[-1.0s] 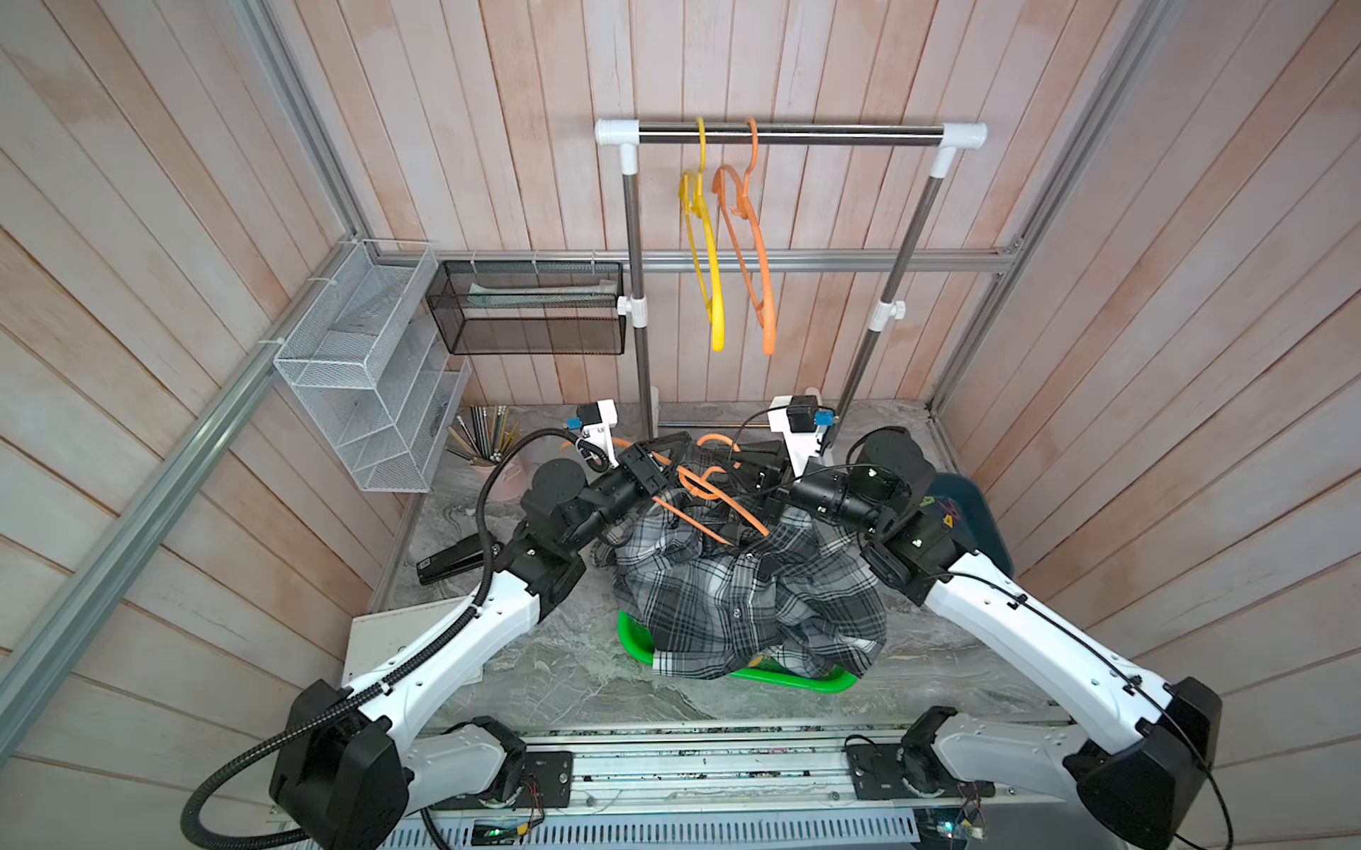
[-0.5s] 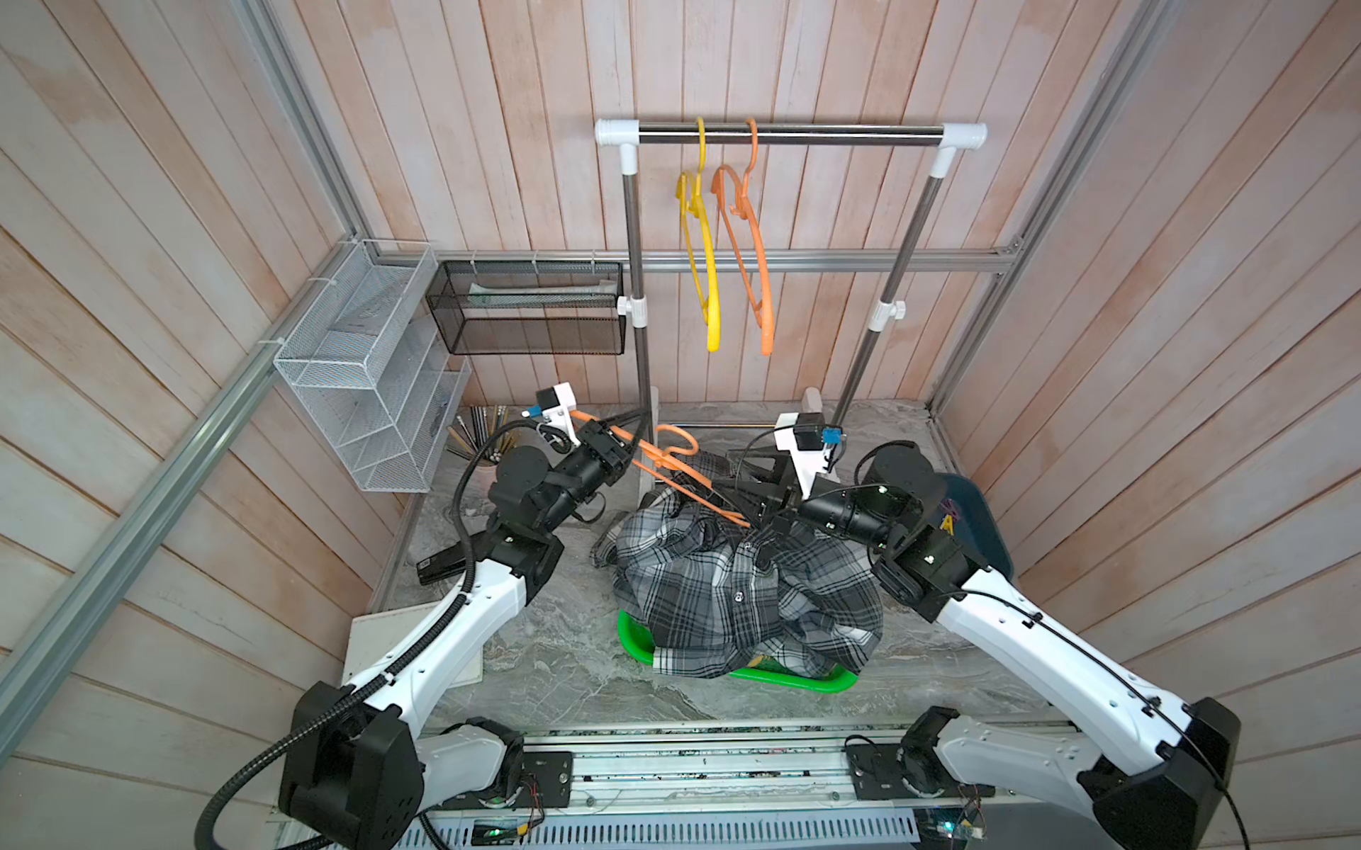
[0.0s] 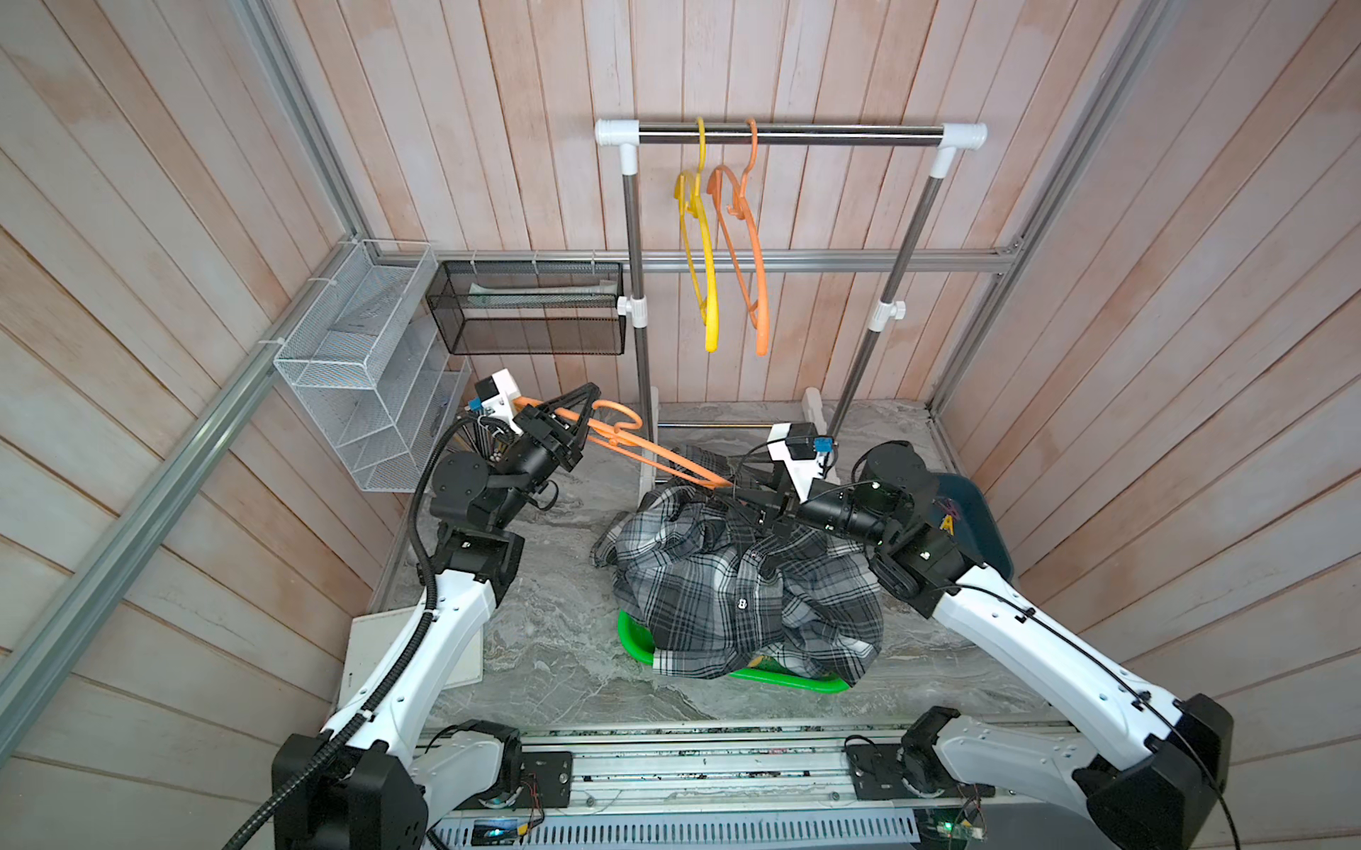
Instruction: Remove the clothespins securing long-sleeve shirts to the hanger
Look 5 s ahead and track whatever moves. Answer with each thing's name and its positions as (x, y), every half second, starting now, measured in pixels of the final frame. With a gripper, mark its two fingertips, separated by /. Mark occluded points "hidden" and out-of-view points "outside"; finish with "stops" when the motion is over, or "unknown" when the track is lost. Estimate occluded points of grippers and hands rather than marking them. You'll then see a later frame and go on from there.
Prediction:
orange plastic hanger: (623, 442) (620, 439) (633, 429) (688, 400) (766, 362) (827, 324) (824, 288) (822, 251) (824, 232) (834, 236) (840, 237)
robot's left gripper: (595, 388)/(594, 386) (583, 384)/(582, 382) (587, 389)/(579, 376) (554, 386)/(553, 368) (494, 386)/(525, 376) (491, 416)/(529, 398) (506, 464)/(539, 440) (535, 498)/(560, 475) (585, 535)/(607, 512) (615, 554)/(630, 537) (711, 536)/(712, 536)
robot's right gripper: (715, 490)/(727, 463) (699, 488)/(705, 468) (700, 480)/(702, 473) (735, 466)/(739, 462) (807, 459)/(812, 459) (877, 365)/(883, 366) (888, 300)/(896, 300) (858, 270)/(866, 270) (835, 319)/(870, 316) (823, 390)/(870, 389) (787, 456)/(829, 456)

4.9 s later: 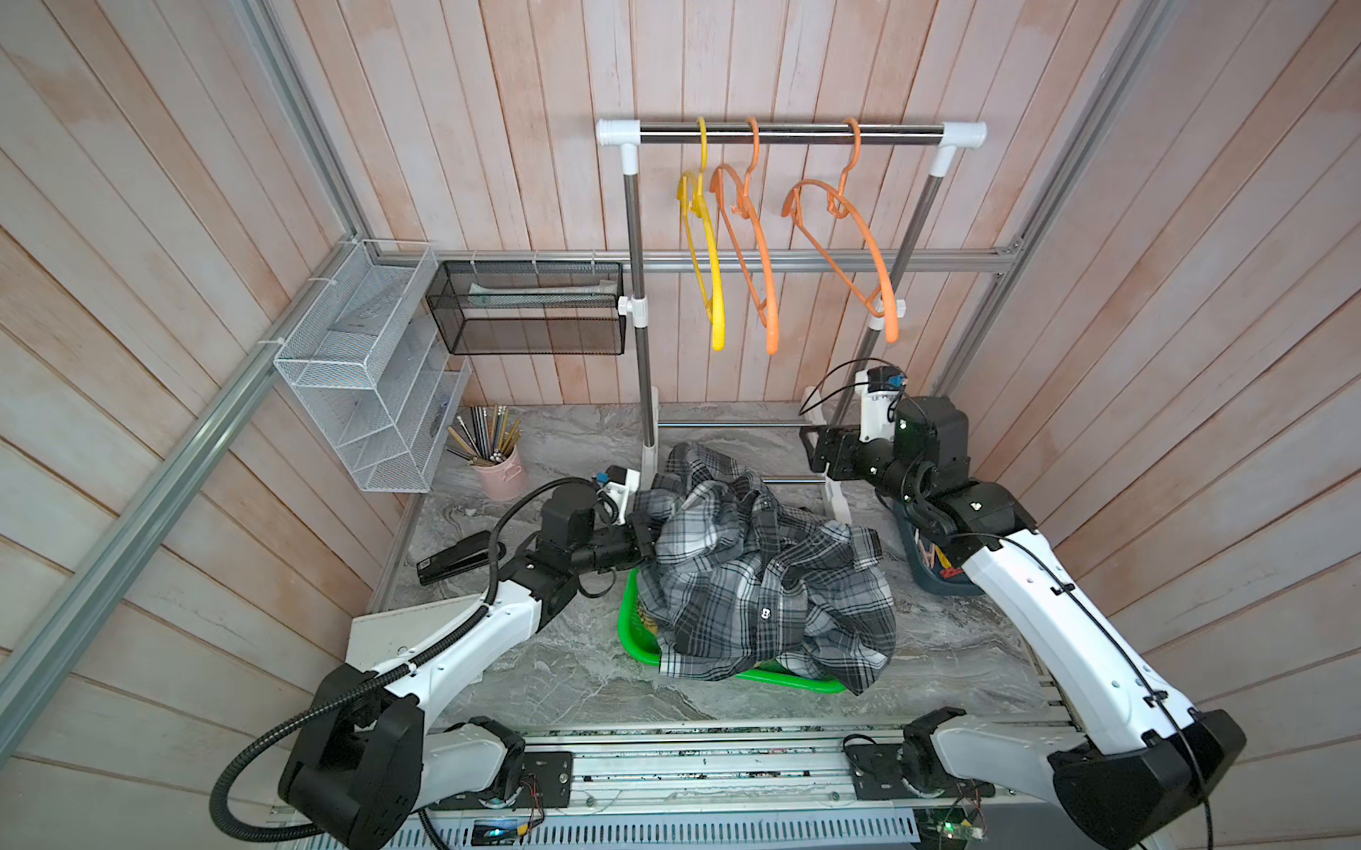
robot's left gripper: (684, 532)/(685, 531) (707, 558)/(712, 558) (632, 506)/(669, 500) (711, 556)/(744, 561) (706, 568)/(740, 574) (704, 565)/(735, 566) (686, 512)/(720, 516) (572, 455)/(620, 459) (492, 503)/(548, 496) (479, 529)/(533, 519) (490, 528)/(541, 521)
robot's right gripper: (802, 431)/(845, 431) (741, 561)/(776, 566) (727, 557)/(760, 572) (761, 487)/(796, 503) (734, 468)/(764, 478) (730, 459)/(731, 459) (727, 534)/(727, 534) (738, 518)/(765, 522) (830, 469)/(885, 474) (884, 521)/(938, 533) (875, 517)/(928, 526)

